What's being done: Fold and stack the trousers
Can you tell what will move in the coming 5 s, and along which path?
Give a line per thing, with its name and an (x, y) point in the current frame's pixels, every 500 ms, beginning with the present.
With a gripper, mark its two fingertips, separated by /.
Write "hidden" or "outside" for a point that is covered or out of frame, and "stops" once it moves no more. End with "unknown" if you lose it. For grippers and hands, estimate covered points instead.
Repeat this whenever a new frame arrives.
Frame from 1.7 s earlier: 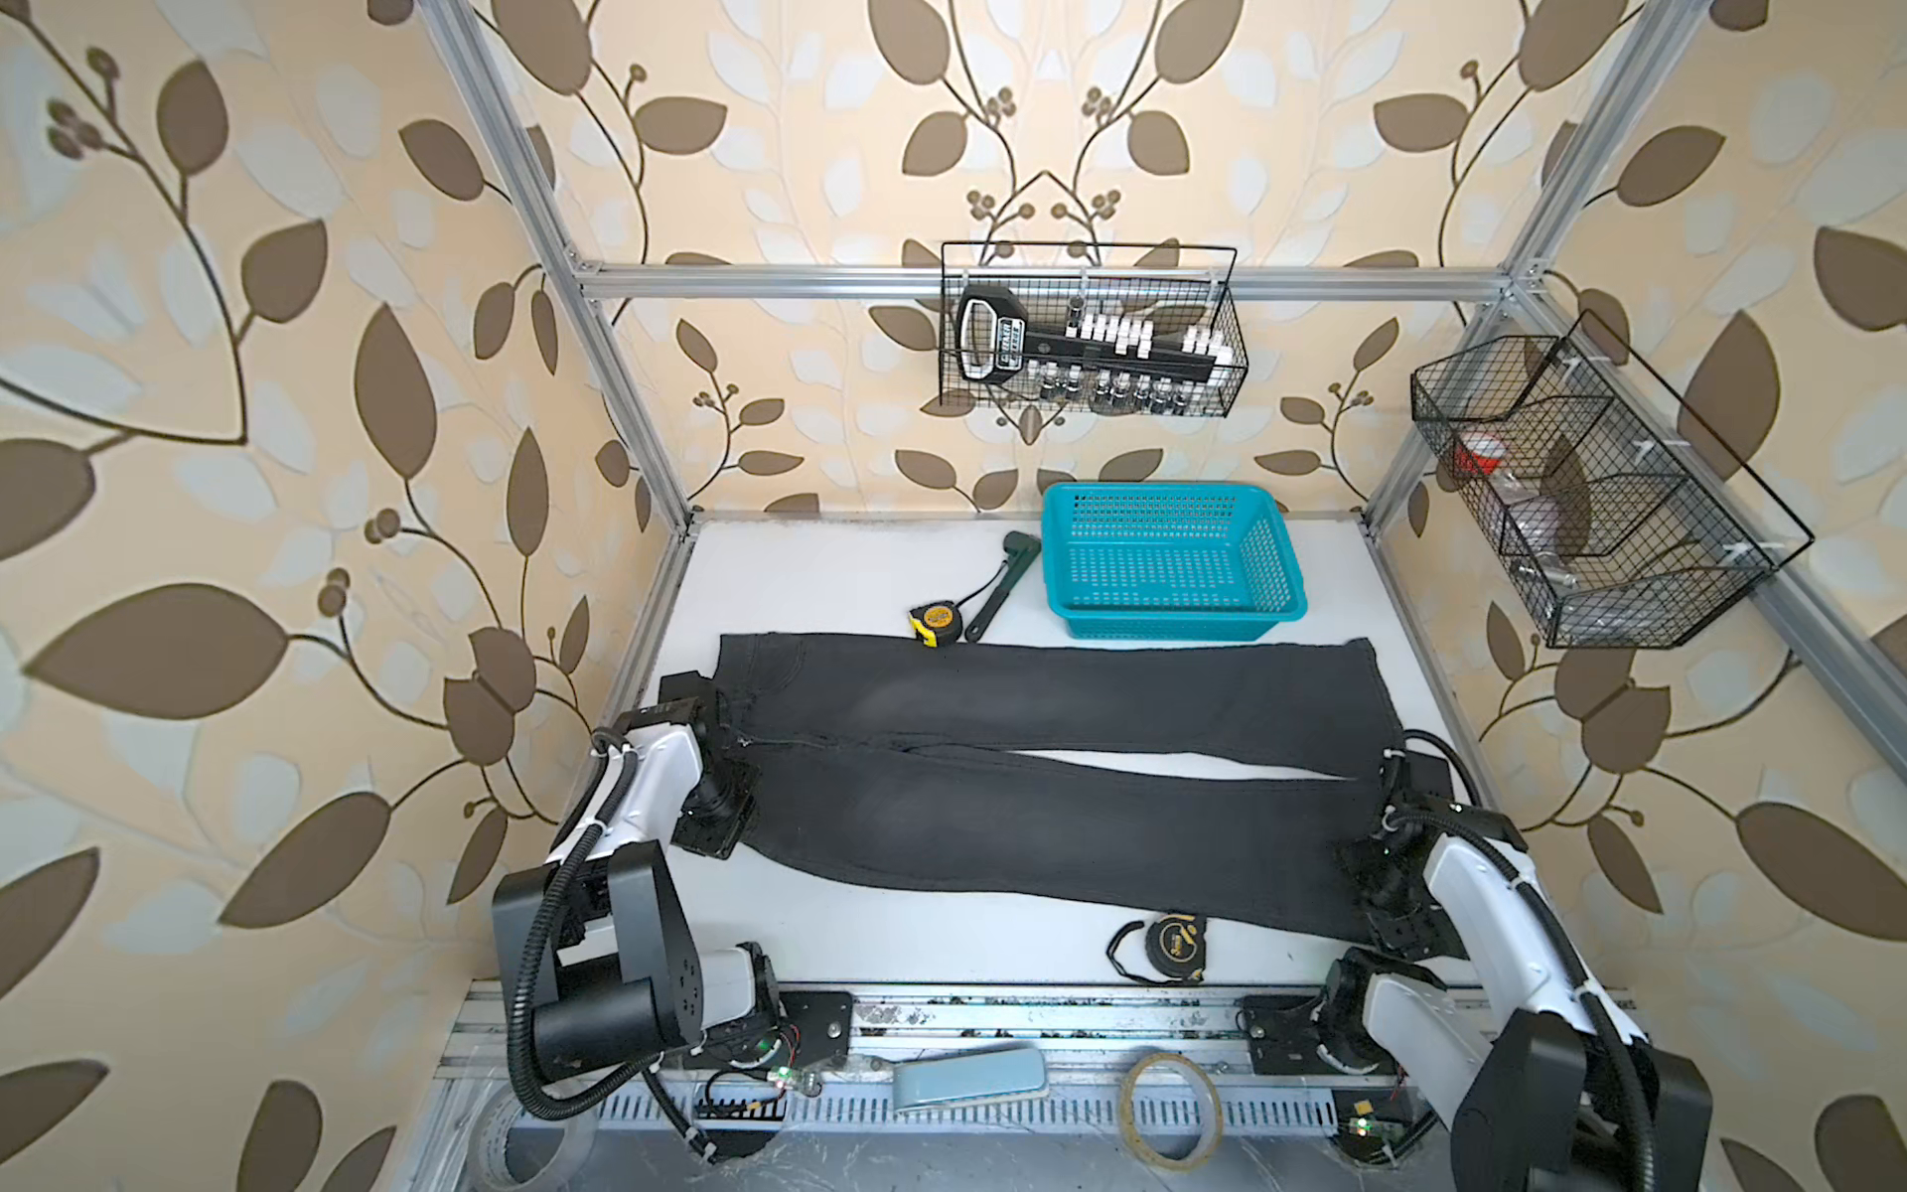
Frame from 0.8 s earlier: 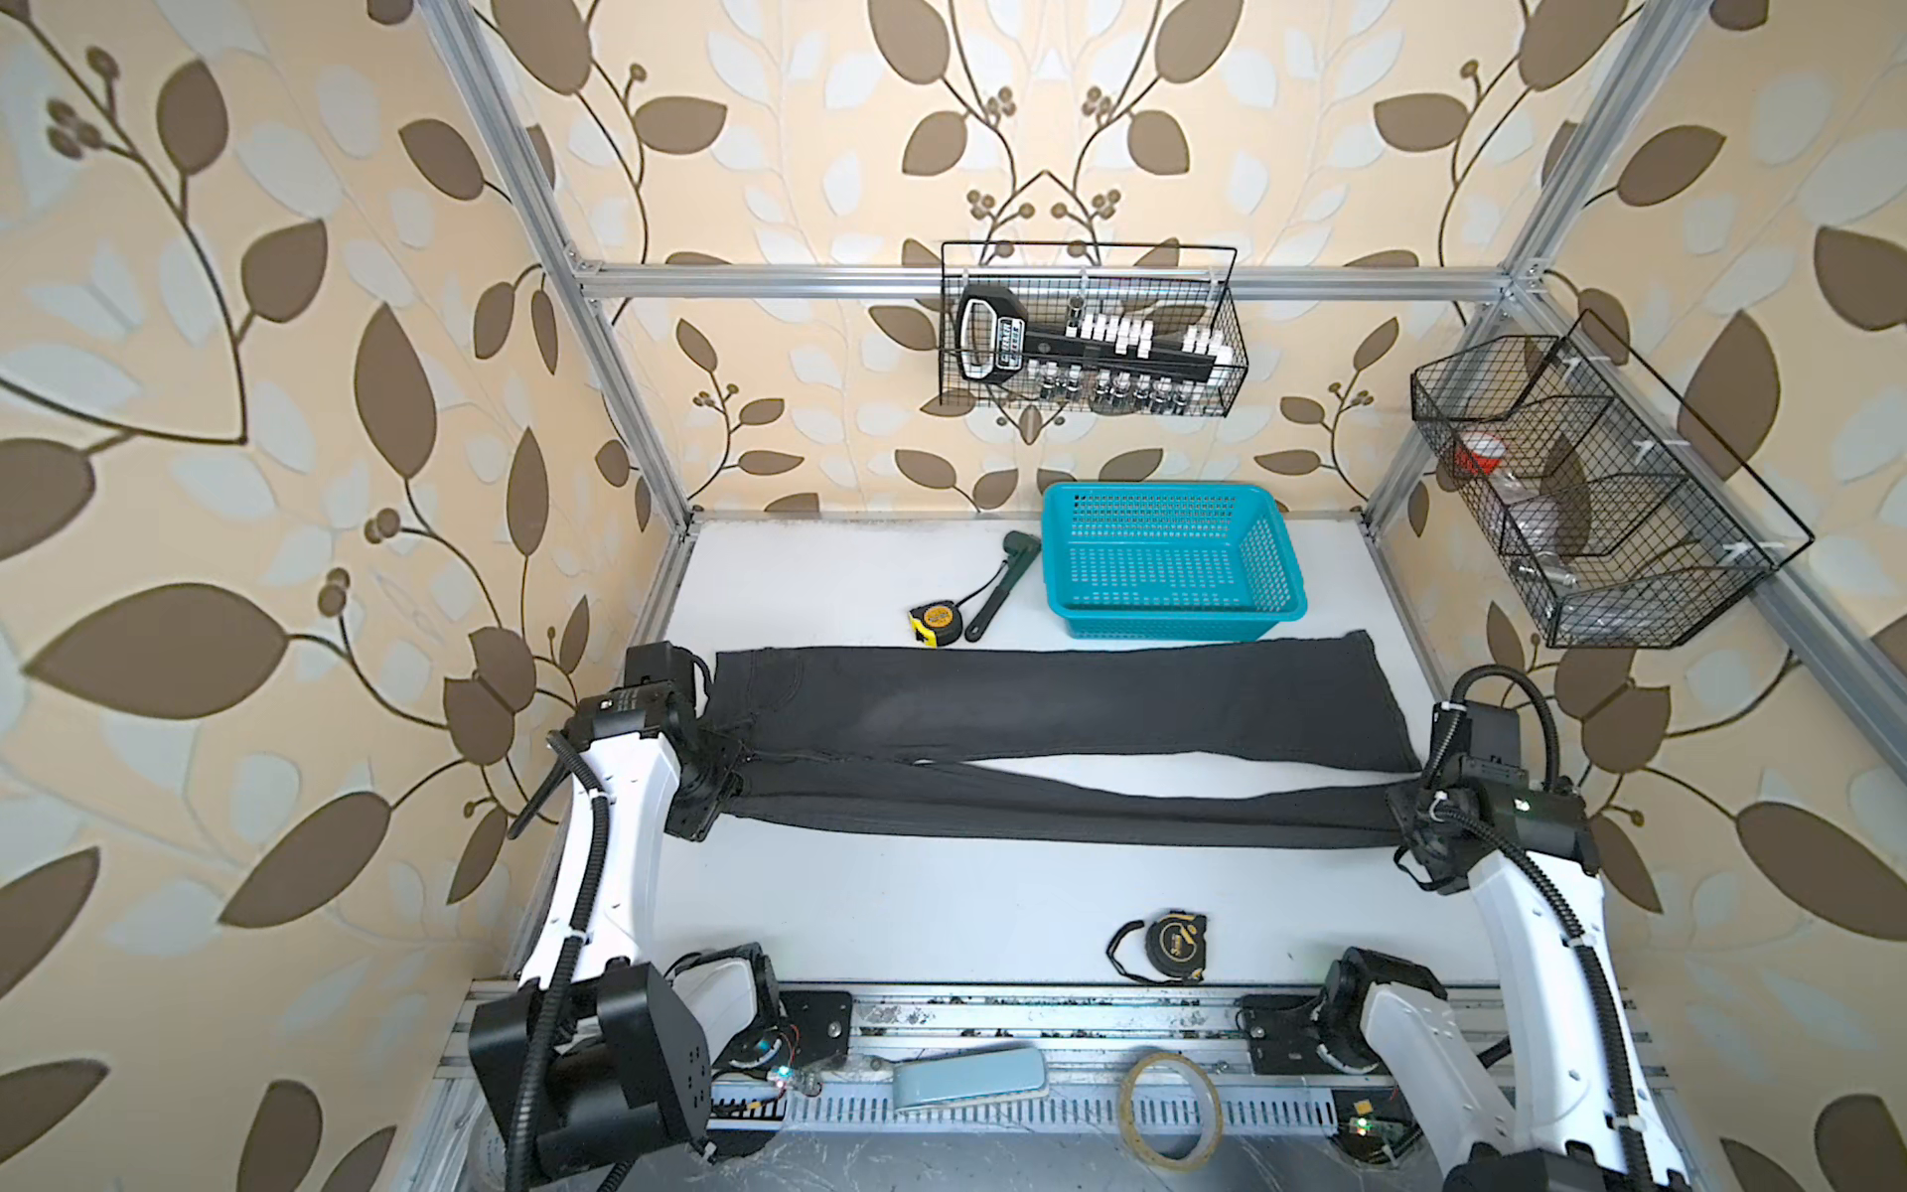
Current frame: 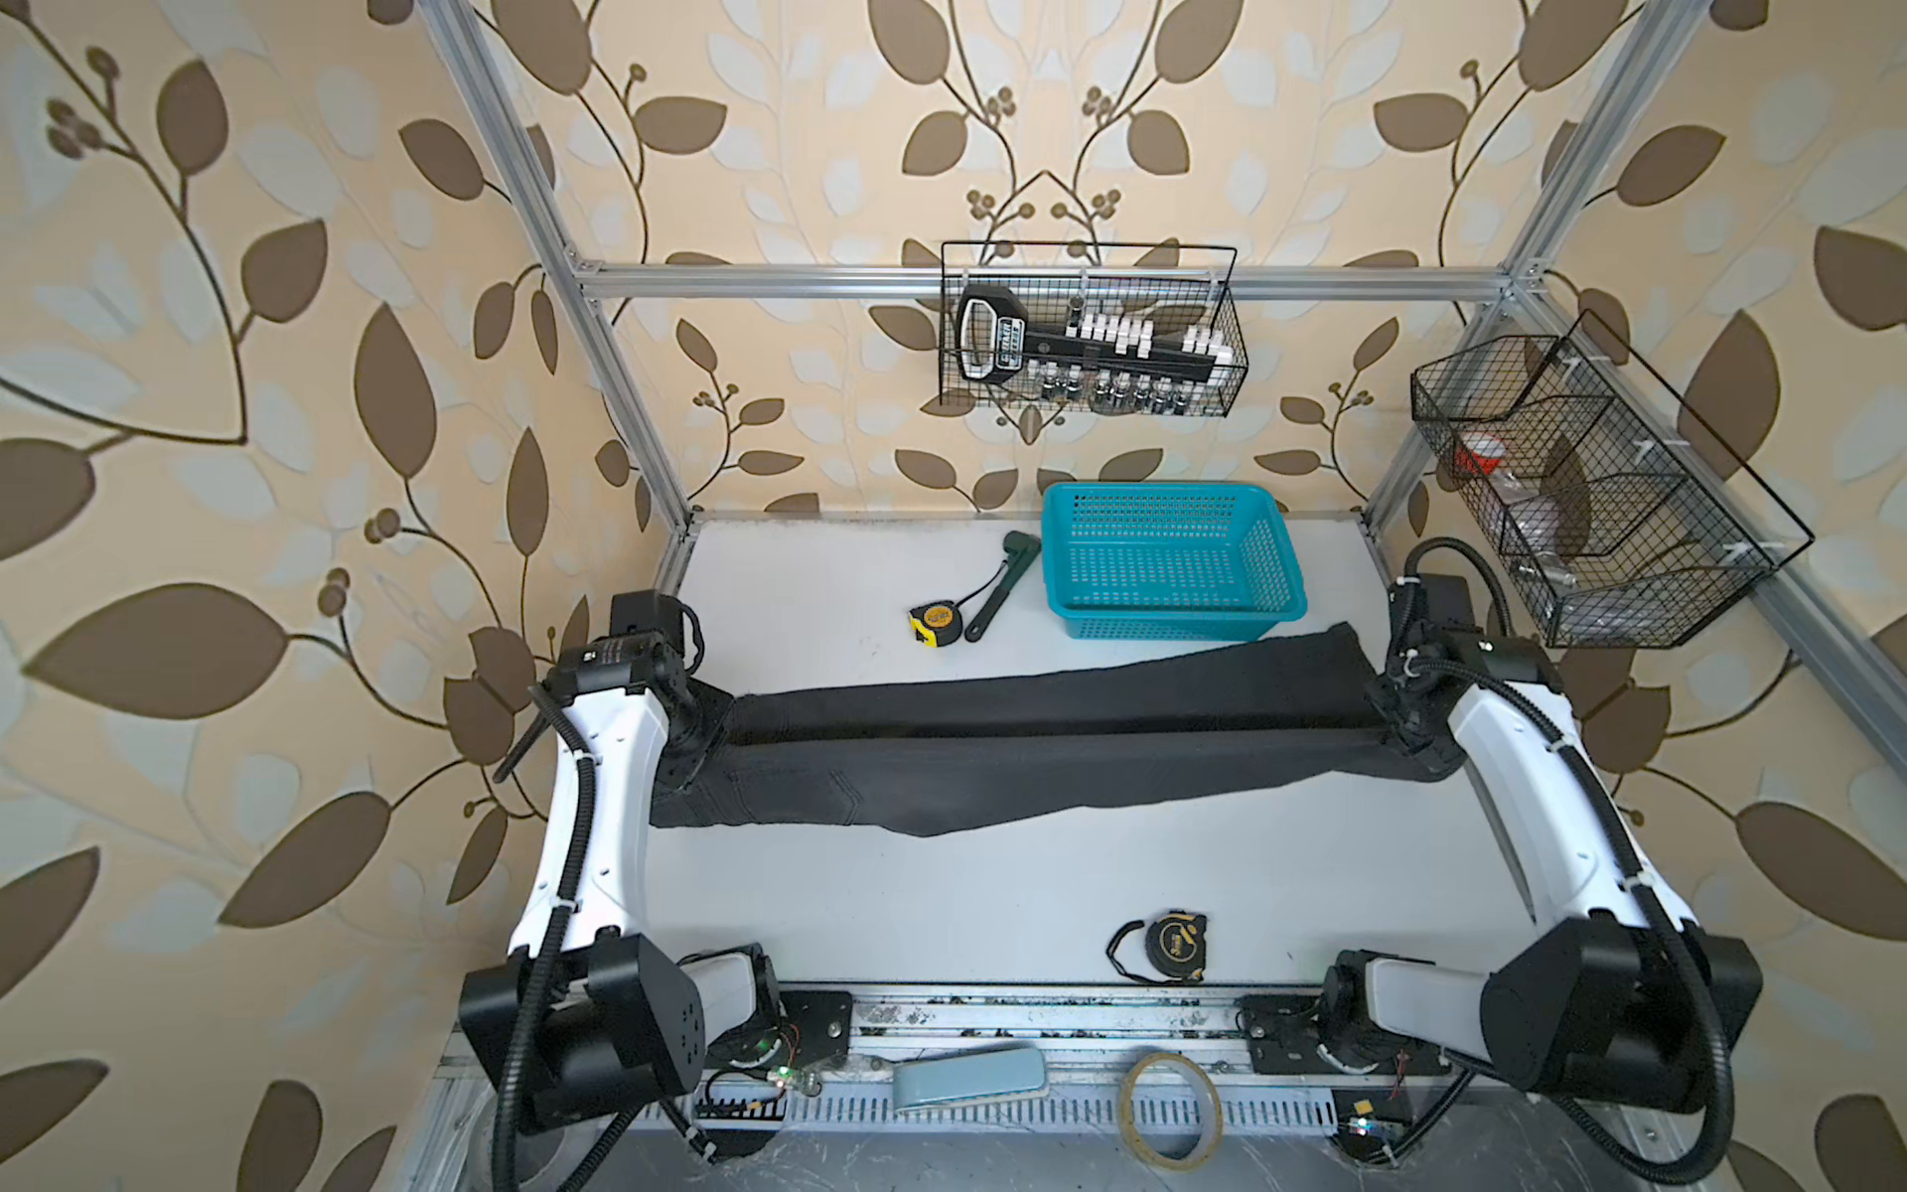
robot's left gripper: (700, 756)/(701, 754) (728, 710)/(729, 709) (729, 696)/(734, 691) (722, 685)/(739, 673) (725, 677)/(764, 652) (814, 749)/(855, 725) (817, 735)/(857, 718) (856, 714)/(900, 700) (875, 775)/(919, 764) (839, 792)/(884, 781) (816, 789)/(861, 777)
robot's right gripper: (1421, 730)/(1422, 731) (1380, 673)/(1381, 674) (1347, 652)/(1352, 657) (1326, 631)/(1338, 643) (1324, 618)/(1347, 637) (1237, 702)/(1267, 718) (1168, 715)/(1196, 724) (1168, 734)/(1197, 742) (1194, 775)/(1229, 786) (1300, 761)/(1342, 783) (1292, 752)/(1337, 773)

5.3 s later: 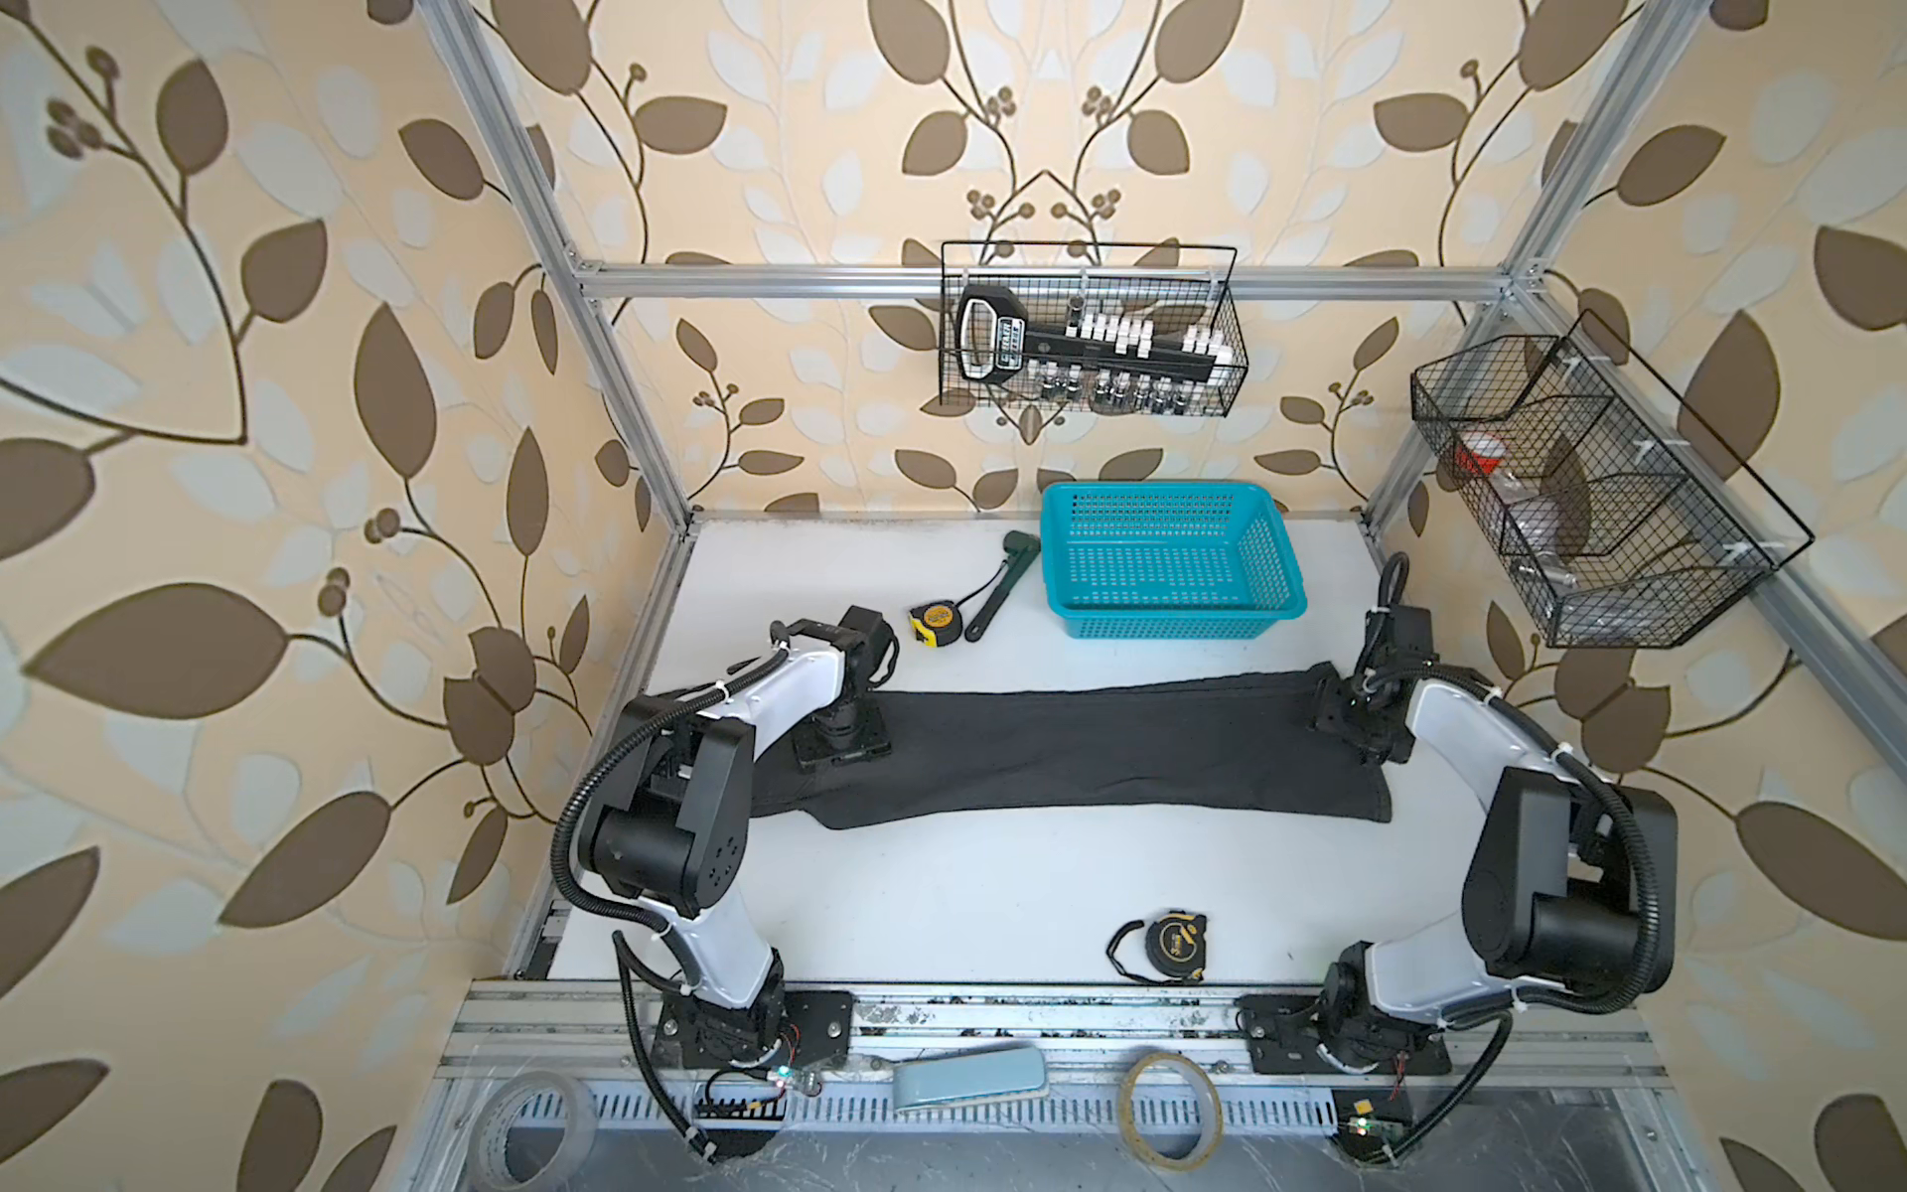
dark grey trousers: (1031, 751) (1031, 748) (1031, 748) (1046, 744) (1076, 740) (1039, 743) (995, 749) (971, 751) stops
robot's left gripper: (817, 771)/(867, 759) (826, 732)/(887, 719) (828, 733)/(890, 718) (829, 733)/(890, 719) (836, 729)/(897, 714) (836, 730)/(897, 715) (834, 731)/(895, 716) (825, 749)/(887, 735) stops
robot's right gripper: (1318, 722)/(1369, 740) (1332, 745)/(1384, 758) (1333, 750)/(1352, 755) (1348, 725)/(1350, 726) (1390, 714)/(1393, 715) (1315, 688)/(1319, 690) (1120, 690)/(1126, 692) (1021, 702)/(1026, 705) (984, 719)/(994, 725) (943, 731)/(966, 742) (982, 698)/(1019, 708)

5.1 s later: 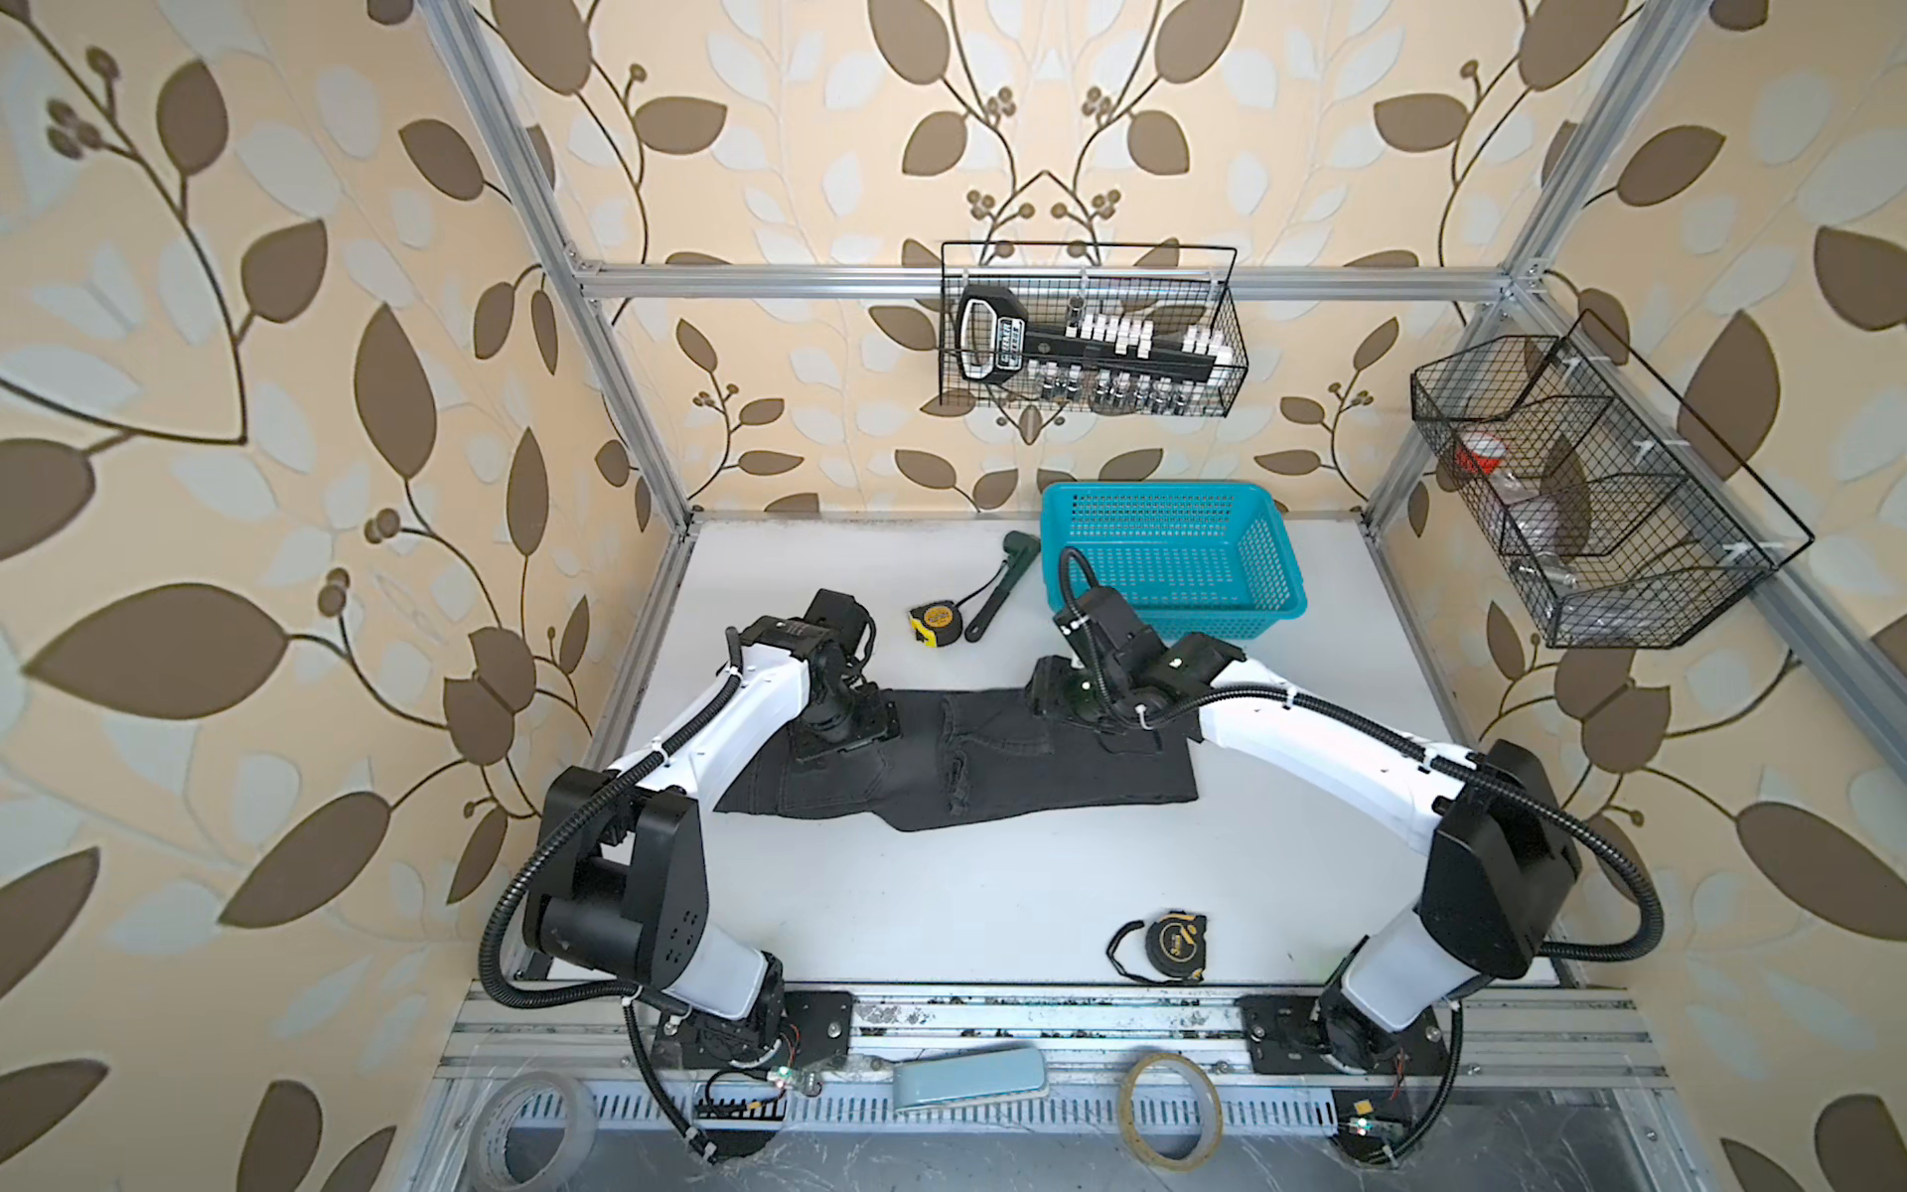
dark grey trousers: (957, 751) (955, 751) (953, 751) (957, 748) (957, 748) (955, 752) (953, 754) (967, 754) (1038, 750) (1101, 736) (1053, 737)
robot's left gripper: (834, 763)/(895, 744) (928, 769)/(978, 756) (967, 778)/(984, 773) (955, 809)/(964, 807) (962, 804)/(963, 803) (959, 815)/(960, 815) (922, 811)/(957, 809) (856, 756)/(908, 749) (811, 762)/(868, 750) (846, 774)/(887, 762) (873, 783)/(898, 773)
robot's right gripper: (1024, 699)/(1062, 708) (1038, 730)/(1073, 740) (1009, 716)/(1026, 724) (963, 677)/(984, 690) (949, 657)/(969, 672) (1079, 670)/(1110, 681) (1159, 761)/(1200, 771) (1159, 781)/(1162, 782) (1258, 753)/(1259, 753) (1287, 700)/(1289, 701) (1109, 689)/(1113, 689)

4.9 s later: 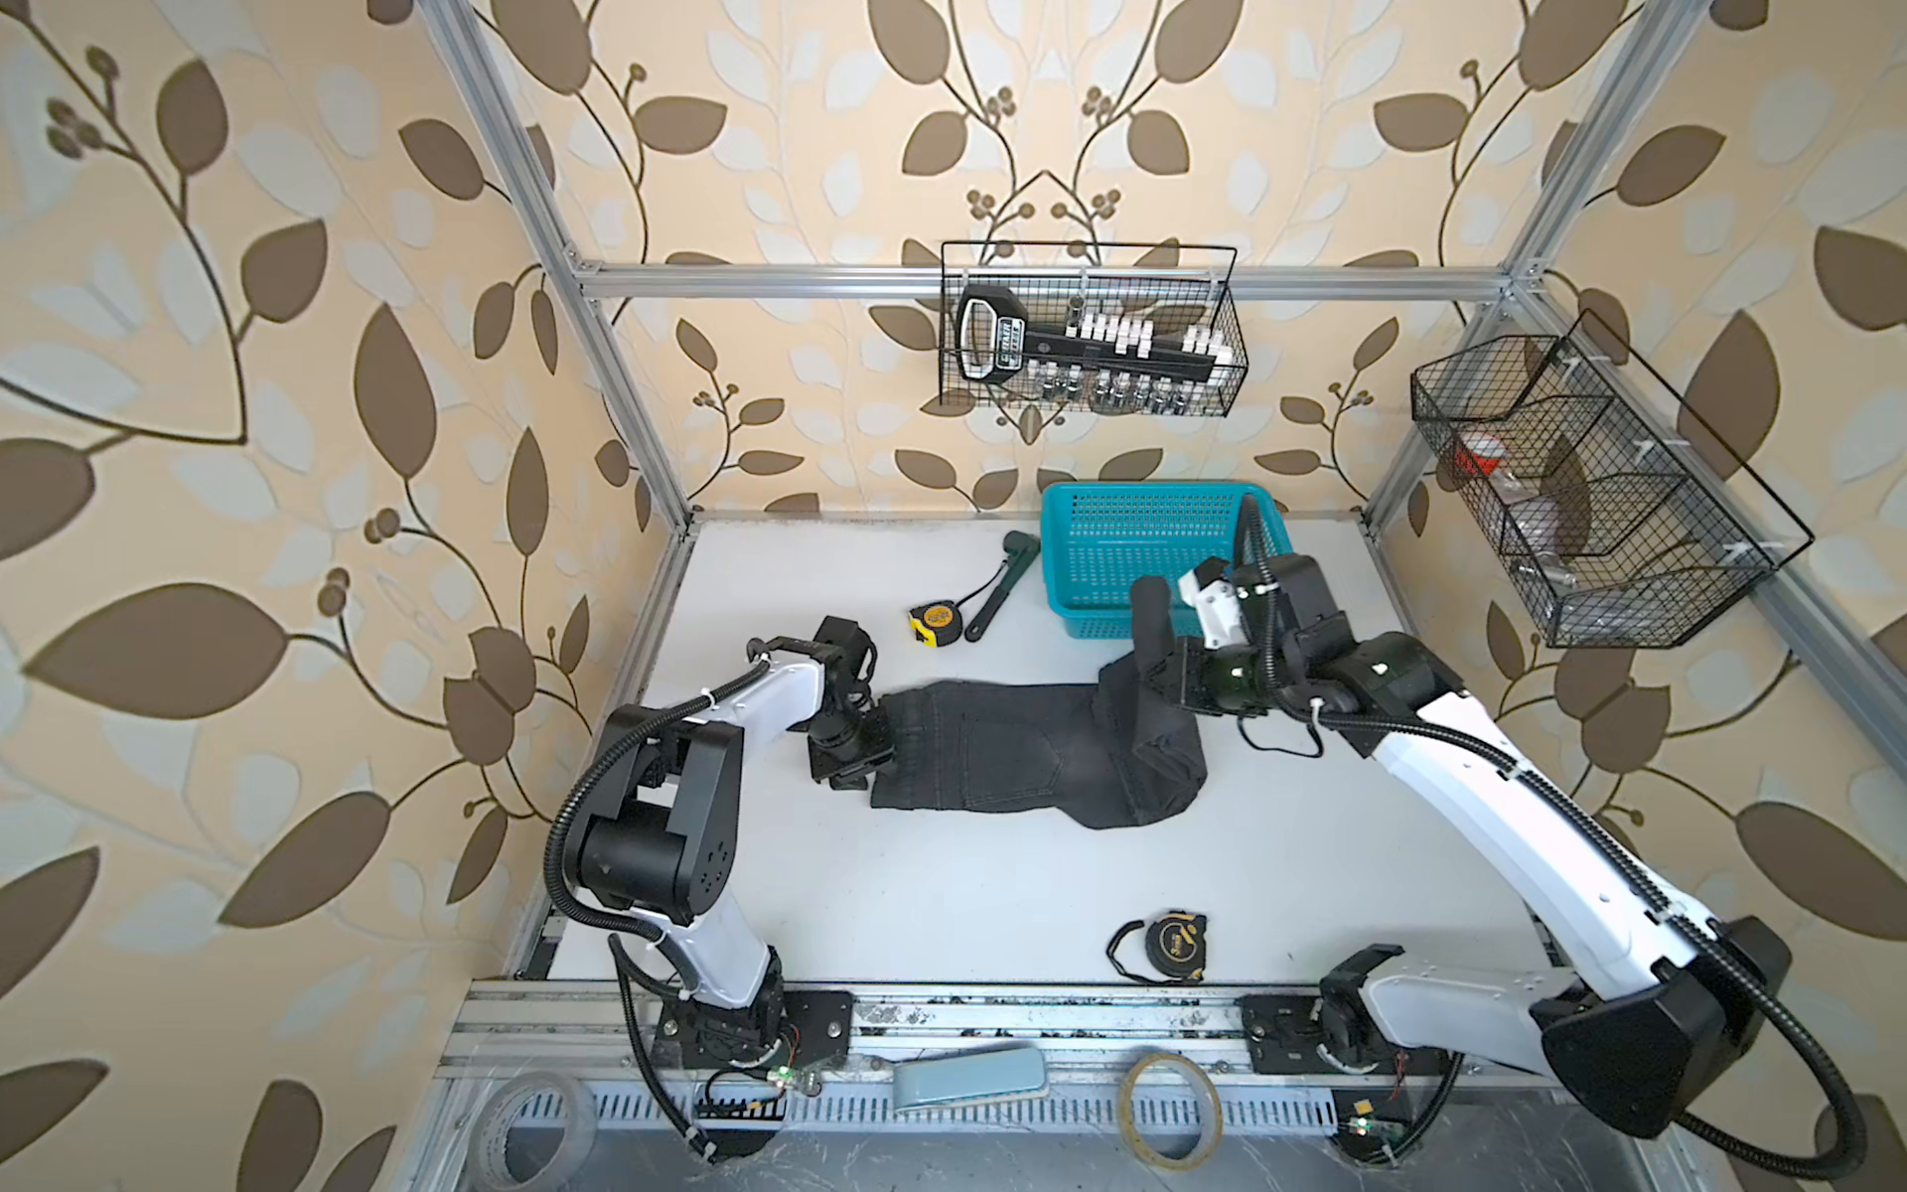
dark grey trousers: (1058, 736) (1034, 742) (1011, 748) (1001, 753) stops
robot's left gripper: (871, 784)/(897, 774) (878, 786)/(899, 777) (877, 789)/(897, 779) (848, 785)/(874, 775) (849, 756)/(887, 738) (878, 758)/(900, 746) (904, 726)/(906, 725) (902, 711)/(903, 710) (889, 723)/(893, 722) (869, 698)/(902, 694) (887, 765)/(907, 763)
robot's right gripper: (1145, 681)/(1147, 681) (990, 699)/(994, 700) (928, 747)/(933, 748) (909, 746)/(918, 748) (944, 707)/(971, 711) (1077, 756)/(1101, 761) (1072, 794)/(1093, 796) (1053, 814)/(1075, 811) (1062, 796)/(1084, 792) (1058, 811)/(1078, 807) (1059, 723)/(1082, 720)

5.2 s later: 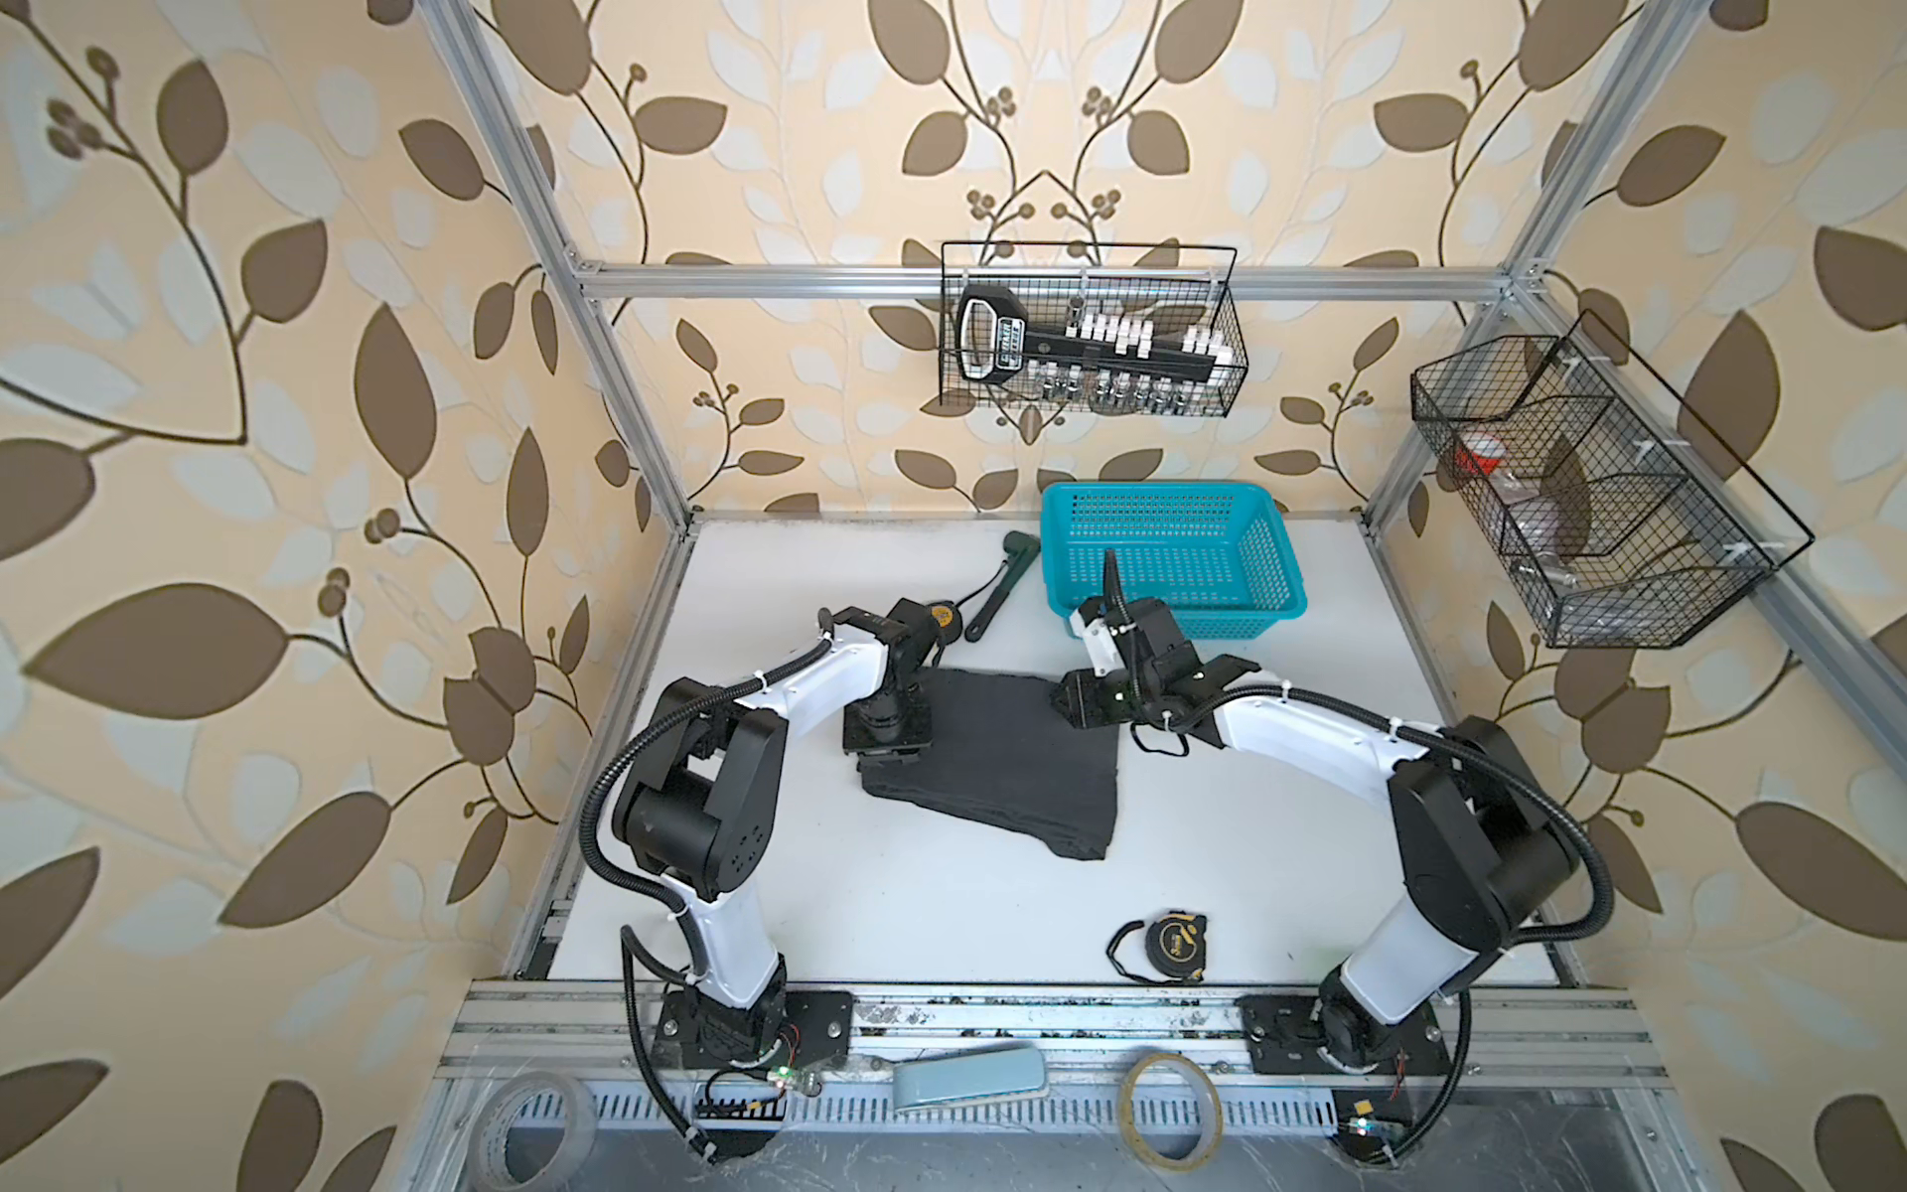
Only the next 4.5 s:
dark grey trousers: (995, 754) (989, 754) (950, 759) (910, 764) (870, 769) (850, 715) (831, 663) (817, 615) stops
robot's left gripper: (885, 762)/(904, 761) (872, 754)/(891, 753) (781, 711)/(811, 708) (784, 697)/(834, 686) (854, 807)/(902, 779) (837, 778)/(887, 761) (817, 681)/(865, 682) (786, 630)/(832, 638) (776, 615)/(836, 628) (744, 697)/(815, 694)
robot's right gripper: (1052, 700)/(1076, 697) (1061, 726)/(1085, 721) (958, 797)/(981, 786) (960, 785)/(986, 775) (1038, 748)/(1069, 740) (1070, 747)/(1102, 741) (1083, 742)/(1116, 737) (1107, 739)/(1142, 736) (1156, 685)/(1199, 688) (1261, 686)/(1329, 702)

